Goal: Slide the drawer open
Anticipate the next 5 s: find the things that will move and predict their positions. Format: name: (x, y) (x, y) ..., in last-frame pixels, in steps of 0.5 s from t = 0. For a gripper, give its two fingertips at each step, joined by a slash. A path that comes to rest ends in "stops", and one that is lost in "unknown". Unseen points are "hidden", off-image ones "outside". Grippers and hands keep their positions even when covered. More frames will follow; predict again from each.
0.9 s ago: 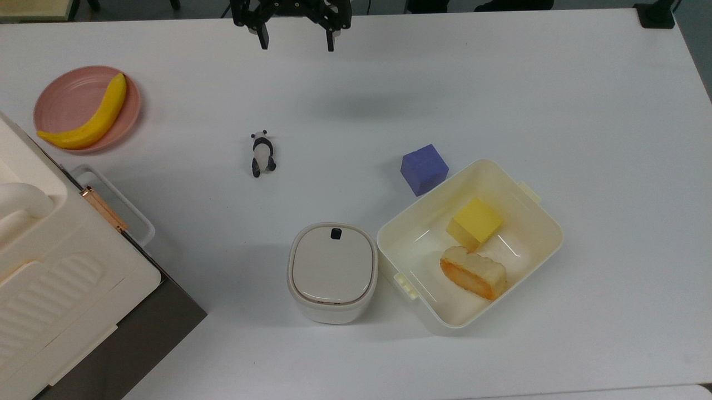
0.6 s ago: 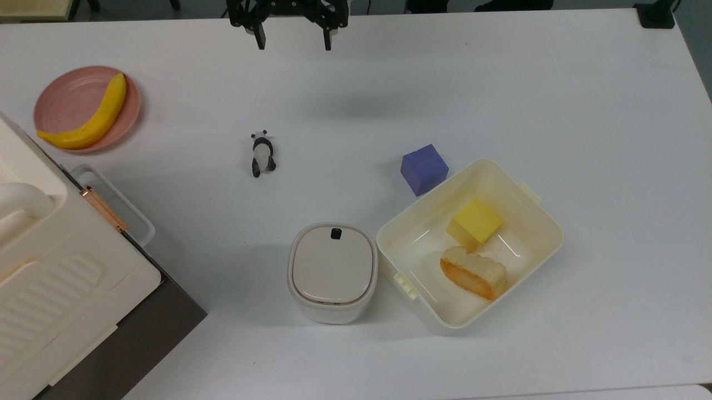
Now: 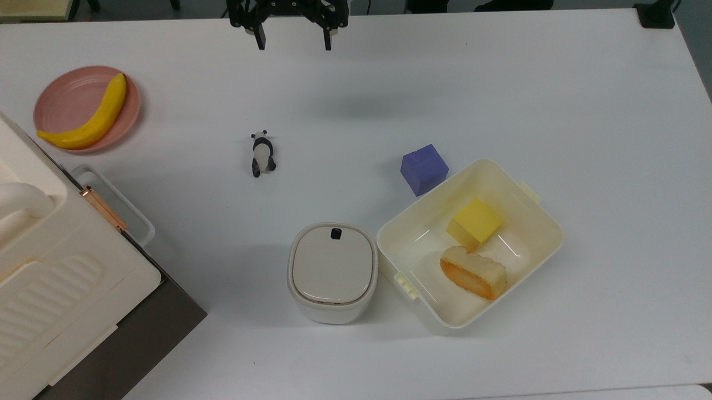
wooden drawer with white handle: (56, 254) (56, 254) (56, 254) (56, 254) (56, 254) (56, 254) (56, 254) (87, 231) (116, 210) stops
gripper: (266, 46)/(326, 46) (267, 52)/(327, 51) (268, 93)/(323, 90) (267, 118)/(317, 115) (208, 155)/(257, 149) (139, 186)/(185, 176) (114, 211)/(158, 202) (146, 208)/(183, 197) (197, 170)/(228, 154) (211, 142)/(248, 128) (266, 102)/(327, 103)

